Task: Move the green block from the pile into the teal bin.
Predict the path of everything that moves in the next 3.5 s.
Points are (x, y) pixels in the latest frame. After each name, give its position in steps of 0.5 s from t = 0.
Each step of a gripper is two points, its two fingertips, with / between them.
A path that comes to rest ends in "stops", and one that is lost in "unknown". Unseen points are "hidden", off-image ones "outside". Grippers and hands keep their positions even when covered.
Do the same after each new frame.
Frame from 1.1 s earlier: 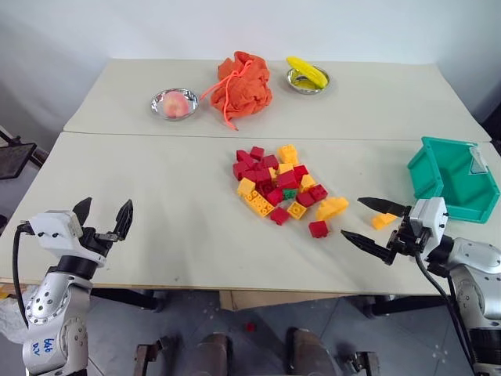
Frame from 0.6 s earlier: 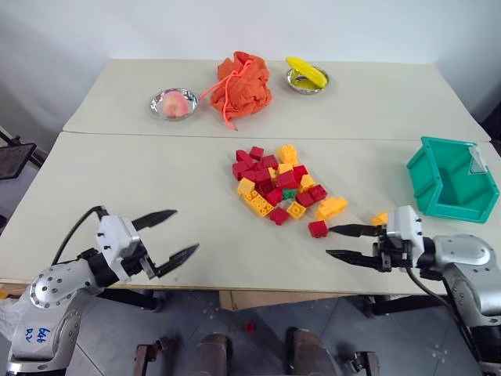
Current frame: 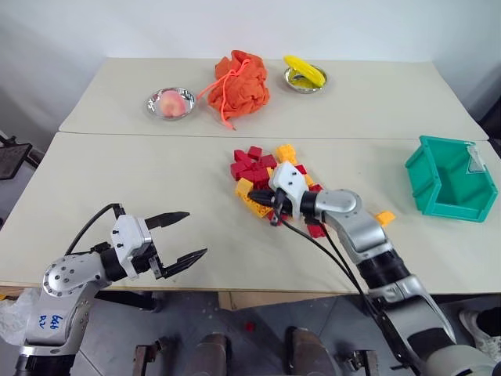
green block: hidden (276, 186) (276, 189) (278, 192) (279, 194) (276, 193) (378, 160) (474, 142)
red block: hidden (295, 155) (298, 153) (303, 153) (307, 152) (304, 151) (308, 152) (308, 153)
red block: hidden (296, 197) (302, 206) (312, 216) (319, 224) stops
small yellow block: (305, 182) (297, 181) (298, 193) (302, 207) (304, 218) stops
small yellow block: hidden (287, 209) (286, 213) (287, 218) (287, 222) (285, 222) (288, 223) (289, 222)
left gripper: (190, 214)/(207, 248) (193, 210)/(211, 244) (196, 210)/(214, 245) (200, 212)/(217, 247) (204, 214)/(219, 249) (204, 213)/(222, 248) (239, 196)/(256, 233) (271, 179)/(288, 218)
right gripper: (249, 193)/(247, 196) (290, 160)/(288, 163) (293, 167)/(289, 179) (298, 173)/(292, 197) (297, 178)/(291, 210) (274, 182)/(270, 210) (378, 152)/(365, 171) (475, 136)/(456, 146)

